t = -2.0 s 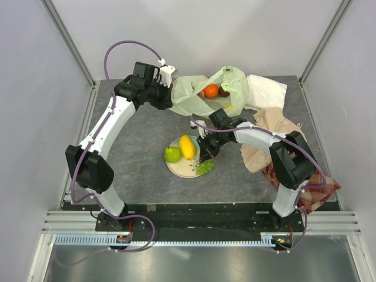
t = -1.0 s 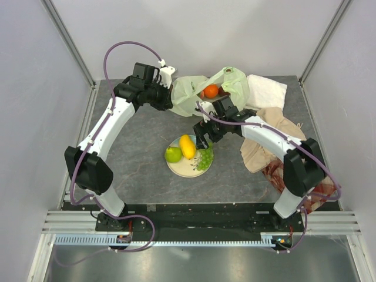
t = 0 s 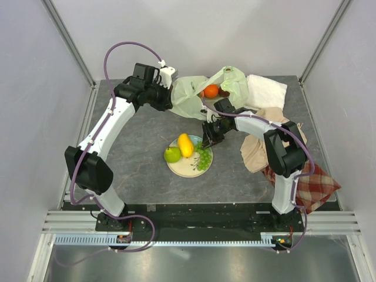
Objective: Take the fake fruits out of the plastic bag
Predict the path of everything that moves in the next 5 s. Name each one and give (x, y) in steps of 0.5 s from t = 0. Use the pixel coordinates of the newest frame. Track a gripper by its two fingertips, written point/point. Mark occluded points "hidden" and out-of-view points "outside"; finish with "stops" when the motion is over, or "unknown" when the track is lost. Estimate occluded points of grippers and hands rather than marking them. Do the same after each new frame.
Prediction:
light green plastic bag: (211, 95) (211, 95) (212, 91) (211, 97) (211, 110) (211, 107) (209, 106) (212, 105) (215, 98) (216, 93) (217, 90)
yellow banana: hidden hidden hidden (231, 101) (220, 109) (216, 110) hidden hidden (220, 92) (207, 120) (192, 153)
orange: (211, 90) (211, 90) (211, 89) (209, 91) hidden (214, 101) (212, 104) (213, 102) (214, 98) (216, 97) (217, 96)
robot's left gripper: (172, 107)/(172, 107) (172, 107)/(172, 107) (173, 107)/(173, 107) (172, 108)/(172, 108) (171, 118)/(171, 118) (172, 120)/(172, 120) (172, 119)/(172, 119) (173, 120)/(173, 120) (176, 107)/(176, 107) (180, 93)/(180, 93) (177, 90)/(177, 90)
robot's right gripper: (202, 148)/(204, 147) (197, 146)/(204, 145) (199, 128)/(210, 123) (205, 103)/(211, 98) (215, 132)/(221, 129) (214, 106)/(222, 100) (213, 116)/(223, 107) (217, 105)/(220, 103) (209, 86)/(211, 84) (203, 93)/(204, 92) (184, 153)/(184, 148)

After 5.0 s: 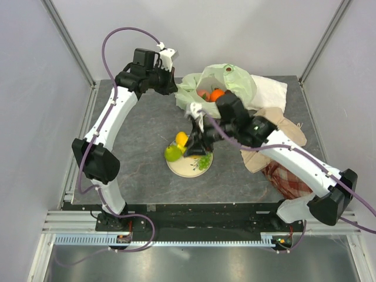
light green plastic bag: (217, 90) (214, 95) (214, 97) (213, 98) (213, 99) (213, 99) (213, 100) (213, 103) (212, 107) (209, 108) (206, 104)
yellow banana: (192, 152) (185, 168) (183, 172) (183, 172) (184, 170) (184, 169) stops
pink peach: (203, 96) (202, 96) (200, 98) (201, 98) (201, 98) (201, 98) (201, 98) (200, 101) (200, 104) (201, 104) (198, 97)
orange: (217, 96) (217, 96) (216, 97) (216, 97) (216, 97) (216, 97) (216, 98) (218, 99) (221, 101) hidden (206, 96)
robot's left gripper: (177, 90)/(177, 90) (169, 83)/(169, 83) (169, 88)/(169, 88) (169, 91)/(169, 91) (169, 91)/(169, 91) (169, 94)/(169, 94) (169, 94)/(169, 94) (170, 95)/(170, 95) (172, 111)/(172, 111) (172, 118)/(172, 118) (172, 120)/(172, 120)
robot's right gripper: (184, 153)/(184, 148) (175, 177)/(176, 173) (170, 180)/(171, 176) (171, 179)/(172, 175) (171, 176)/(172, 172) (172, 174)/(174, 170) (173, 177)/(176, 167) (177, 144)/(186, 128) (198, 112)/(200, 109) (198, 107)/(207, 100) (195, 101)/(208, 96)

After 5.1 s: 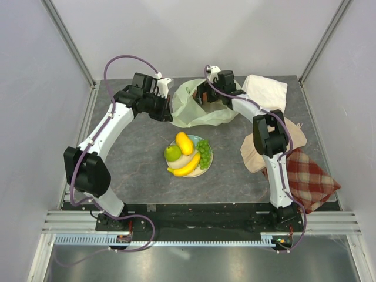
light green plastic bag: (206, 104) (204, 102) (200, 101) (199, 99) (216, 107) (218, 110) (216, 103) (219, 103) stops
pink peach: (198, 96) (195, 96) (192, 98) (191, 99) (231, 112) (220, 101) (200, 137) (183, 166) (177, 165) (175, 162) (177, 162)
orange: (206, 96) (204, 93) hidden hidden hidden (231, 113) (228, 108) (228, 105) stops
robot's left gripper: (172, 120)/(172, 120) (172, 120)/(172, 120) (171, 123)/(171, 123) (167, 110)/(167, 110) (176, 119)/(176, 119) (180, 113)/(180, 113) (180, 100)/(180, 100) stops
robot's right gripper: (195, 100)/(208, 95) (188, 100)/(200, 96) (176, 96)/(187, 92) (183, 97)/(190, 95) (229, 120)/(237, 119) (221, 104)/(227, 98) (206, 140)/(208, 129) (186, 171)/(185, 161) (179, 166)/(178, 156) (179, 165)/(179, 155) (183, 168)/(183, 151)

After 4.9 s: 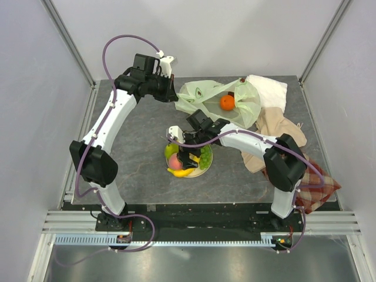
light green plastic bag: (221, 103) (220, 104) (216, 109) (214, 107) (213, 106) (213, 105) (214, 105) (216, 104) (218, 104) (217, 101) (219, 100)
orange: (227, 103) hidden (227, 105) (229, 106) (231, 107) (233, 107) (232, 106) (227, 99) (217, 108) (197, 146) (190, 156)
robot's left gripper: (178, 99)/(178, 99) (179, 99)/(179, 99) (179, 108)/(179, 108) (177, 114)/(177, 114) (178, 115)/(178, 115) (178, 115)/(178, 115) (178, 114)/(178, 114) (178, 112)/(178, 112) (180, 104)/(180, 104) (179, 100)/(179, 100) (177, 99)/(177, 99)
robot's right gripper: (183, 169)/(182, 152) (197, 129)/(203, 111) (207, 110)/(210, 106) (210, 106)/(221, 97) (216, 106)/(228, 97) (222, 105)/(234, 94) (227, 111)/(239, 101) (226, 111)/(235, 104) (220, 109)/(228, 98) (198, 152)/(202, 140) (190, 162)/(194, 152)

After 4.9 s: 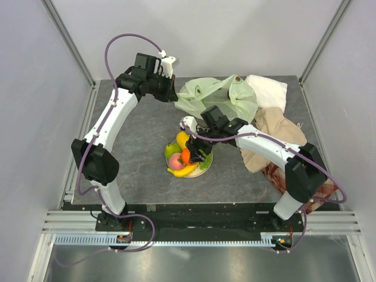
light green plastic bag: (219, 100) (219, 100) (219, 101) (219, 105) (218, 108) (217, 101) (217, 98) (218, 96) (220, 98) (222, 102) (224, 109)
dark red plum: hidden hidden hidden hidden hidden hidden hidden hidden hidden (219, 107) (222, 99)
robot's left gripper: (178, 99)/(178, 99) (177, 99)/(177, 99) (179, 100)/(179, 100) (182, 101)/(182, 101) (183, 105)/(183, 105) (183, 109)/(183, 109) (185, 106)/(185, 106) (185, 107)/(185, 107) (186, 99)/(186, 99) (186, 89)/(186, 89) (183, 89)/(183, 89)
robot's right gripper: (190, 161)/(194, 150) (189, 162)/(193, 152) (187, 163)/(193, 149) (203, 117)/(213, 103) (213, 114)/(220, 108) (225, 96)/(238, 88) (226, 94)/(240, 85) (230, 94)/(239, 89) (219, 78)/(228, 73) (214, 112)/(220, 109) (219, 106)/(222, 101)

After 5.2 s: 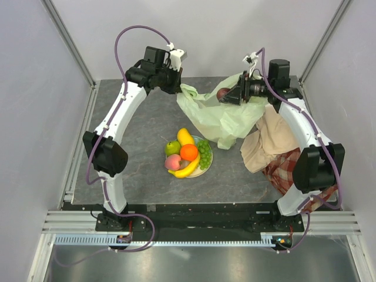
light green plastic bag: (225, 111) (232, 70) (227, 83) (231, 84) (227, 90) (231, 81) (228, 98) (197, 81) (161, 67) (140, 96) (144, 116)
dark red plum: (224, 95) (235, 58) (226, 75) (195, 123) (193, 114) (195, 109) (192, 111) stops
small green fruit: hidden (223, 76) hidden hidden hidden hidden hidden hidden (158, 72) (132, 97) hidden
robot's left gripper: (182, 90)/(182, 90) (192, 88)/(192, 88) (192, 81)/(192, 81) (190, 86)/(190, 86) (188, 87)/(188, 87) (191, 71)/(191, 71) (202, 59)/(202, 59) (193, 33)/(193, 33) (149, 5)/(149, 5) (128, 42)/(128, 42) (134, 69)/(134, 69)
robot's right gripper: (220, 100)/(224, 95) (231, 55)/(237, 56) (222, 73)/(224, 73) (226, 65)/(225, 64) (224, 81)/(224, 86) (232, 57)/(232, 53) (225, 63)/(229, 58) (190, 105)/(194, 93) (191, 112)/(197, 98) (188, 112)/(197, 101) (184, 113)/(194, 102)

